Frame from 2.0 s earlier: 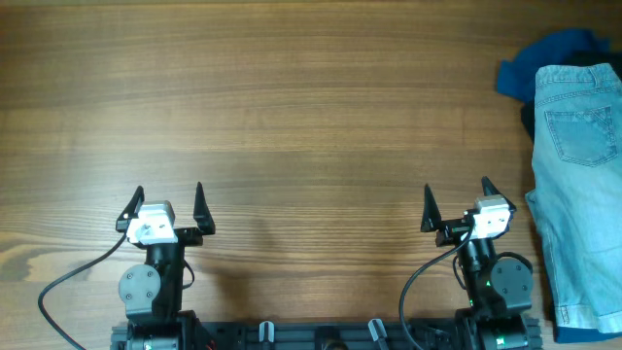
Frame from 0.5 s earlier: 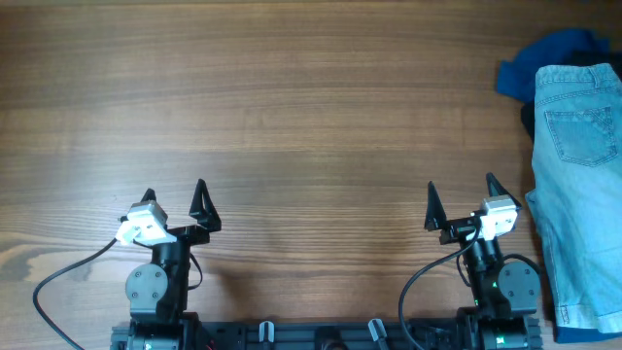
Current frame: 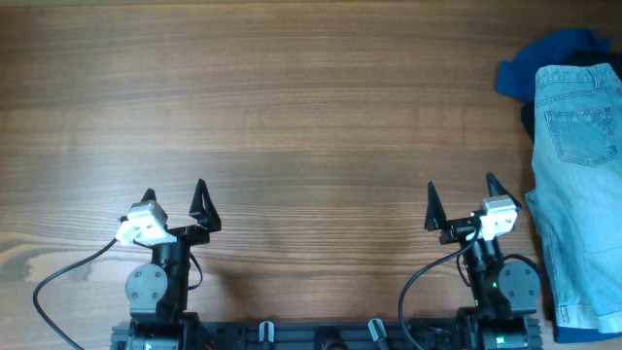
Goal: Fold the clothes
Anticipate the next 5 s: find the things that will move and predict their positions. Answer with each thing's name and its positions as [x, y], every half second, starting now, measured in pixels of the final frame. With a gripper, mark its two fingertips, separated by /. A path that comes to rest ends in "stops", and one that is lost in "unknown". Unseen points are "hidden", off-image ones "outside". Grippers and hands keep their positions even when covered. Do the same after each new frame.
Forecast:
light blue denim shorts: [585, 197] [585, 197] [585, 197] [585, 197] [585, 197] [585, 197] [586, 192] [552, 172] [465, 147] [377, 121] [336, 112]
robot's right gripper: [432, 183]/[486, 174] [433, 182]/[485, 174] [485, 162]/[559, 145] outside outside [604, 71]/outside [617, 81]/[618, 81] outside [353, 1]/[354, 1] [211, 93]/[211, 93] [185, 124]/[215, 108]

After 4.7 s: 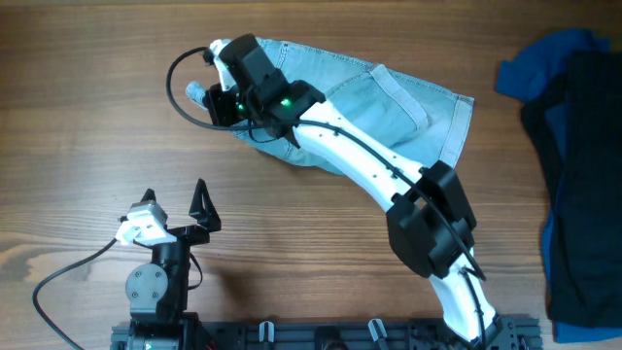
light blue denim shorts: [342, 111] [331, 112] [326, 113] [326, 113] [326, 113] [326, 113] [326, 114] [321, 123] [313, 138] [314, 141] [315, 145]
robot's right gripper: [203, 103]/[207, 102] [224, 95]/[255, 84] [363, 29]/[397, 34] [374, 61]/[399, 61] [368, 69]/[385, 69] [379, 70]/[380, 70] [406, 107]/[407, 107] [400, 157]/[401, 157] [396, 230]/[398, 230] [384, 209]/[398, 210] [406, 205]/[406, 205]

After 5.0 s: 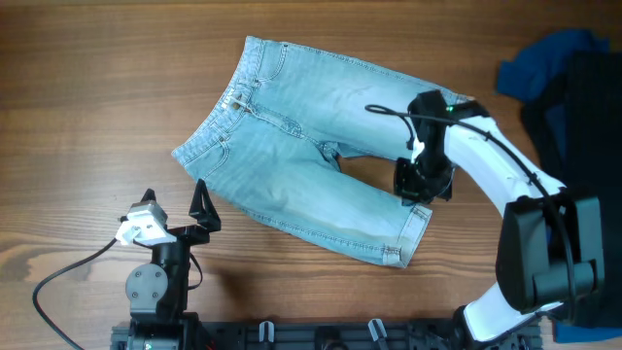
light blue denim shorts: [315, 145] [328, 142] [342, 139] [350, 137] stops
robot's left gripper: [152, 190]/[199, 180] [152, 190]/[199, 180] [152, 190]/[199, 180] [152, 190]/[199, 180] [150, 174]/[199, 173] [147, 126]/[205, 128] [202, 115]/[245, 109] [225, 131]/[250, 128] [239, 142]/[254, 142] [240, 142]/[254, 142] [246, 143]/[246, 143]
robot's right gripper: [406, 205]/[406, 205] [411, 211]/[412, 211] [453, 178]/[453, 178] [481, 148]/[482, 148] [469, 109]/[514, 131] stops

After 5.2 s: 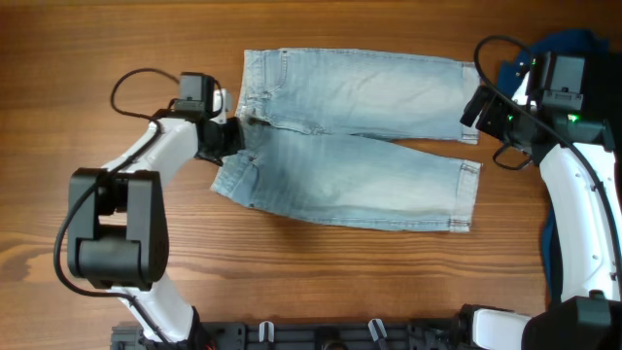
light blue denim shorts: [346, 137] [320, 140] [320, 140] [320, 140] [320, 138] [330, 133] [335, 131] stops
robot's left gripper: [236, 143]/[236, 143] [210, 153]/[210, 153] [196, 123]/[221, 104] [209, 115]/[209, 115] [208, 115]/[210, 114] [209, 114]/[209, 114] [208, 128]/[208, 128] [230, 167]/[230, 167] [233, 188]/[233, 188] [236, 186]/[236, 186] [230, 91]/[230, 91]
robot's right gripper: [468, 108]/[514, 129] [468, 108]/[514, 129] [468, 108]/[513, 129] [458, 171]/[458, 171] [442, 165]/[443, 165] [456, 144]/[456, 144] [457, 162]/[457, 163] [442, 197]/[442, 197] [456, 209]/[456, 209] [455, 201]/[455, 201] [460, 86]/[460, 86]

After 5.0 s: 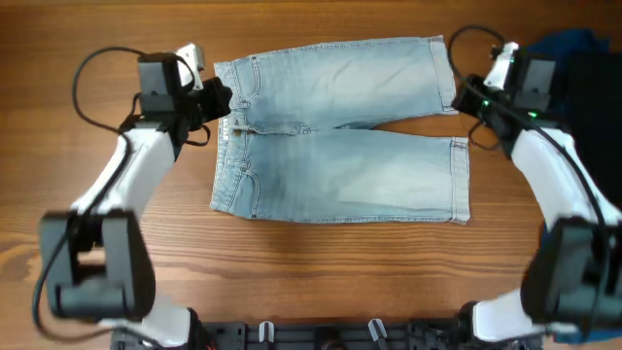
robot's left gripper: [230, 91]/[230, 91] [235, 114]/[235, 114] [232, 112]/[232, 112] [202, 139]/[202, 139] [184, 174]/[224, 150] [185, 175]/[224, 151] [185, 175]/[224, 151] [185, 175]/[224, 151] [190, 175]/[219, 158] [201, 222]/[229, 199] [198, 218]/[227, 191]
robot's right gripper: [460, 86]/[460, 86] [432, 111]/[432, 111] [440, 115]/[442, 116] [462, 158]/[469, 162] [435, 206]/[464, 231] [446, 200]/[464, 222] [442, 205]/[461, 231] [449, 211]/[463, 230] [455, 214]/[456, 215] stops

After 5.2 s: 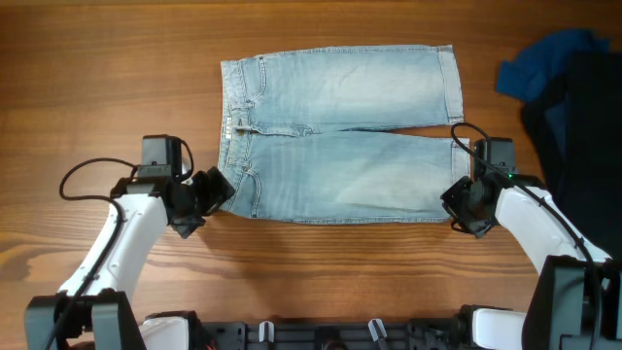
light blue denim shorts: [339, 135] [339, 135] [332, 142] [327, 142] [322, 138] [316, 134] [303, 126] [297, 122] [295, 122] stops
robot's left gripper: [202, 218]/[232, 190] [213, 212]/[234, 193] [221, 213]/[221, 213] [202, 227]/[205, 225] [197, 204]/[199, 202] [193, 168]/[194, 168] [168, 143]/[168, 142] [161, 132]/[161, 132] [157, 129]/[157, 129] [152, 124]/[158, 116] [146, 86]/[159, 76]
robot's right gripper: [453, 209]/[459, 216] [454, 210]/[457, 214] [460, 209]/[461, 210] [474, 196]/[475, 196] [491, 133]/[492, 134] [450, 94]/[451, 95] [438, 71]/[439, 72] [416, 74]/[417, 74] [392, 70]/[393, 70] [381, 65]/[396, 71] [386, 74]/[392, 75]

